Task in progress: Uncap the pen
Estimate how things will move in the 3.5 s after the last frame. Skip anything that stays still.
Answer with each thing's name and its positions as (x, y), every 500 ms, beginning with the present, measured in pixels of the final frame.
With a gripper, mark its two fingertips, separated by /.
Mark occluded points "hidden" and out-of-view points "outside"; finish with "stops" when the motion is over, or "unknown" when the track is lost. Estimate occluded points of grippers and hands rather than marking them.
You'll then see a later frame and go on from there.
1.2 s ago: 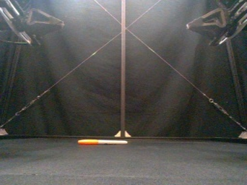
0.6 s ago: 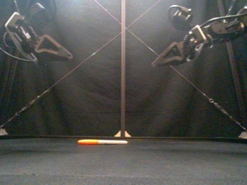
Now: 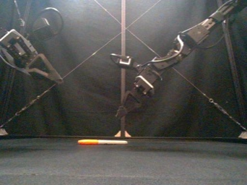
white pen with orange cap: (103, 142) (103, 142) (103, 142) (105, 134) (102, 116) (97, 105) (97, 103) (98, 103)
robot's left gripper: (56, 75)/(56, 75) (53, 82)/(53, 82) (53, 84)/(52, 84) (55, 85)/(54, 83) (65, 83)/(62, 76) (71, 96)/(69, 90) (75, 100)/(73, 95) (75, 99)/(74, 97)
robot's right gripper: (118, 104)/(118, 104) (111, 122)/(114, 121) (112, 132)/(116, 130) (117, 133)/(118, 132) (111, 104)/(112, 105) (110, 96)/(111, 97) (110, 94)/(110, 95) (112, 93)/(112, 94)

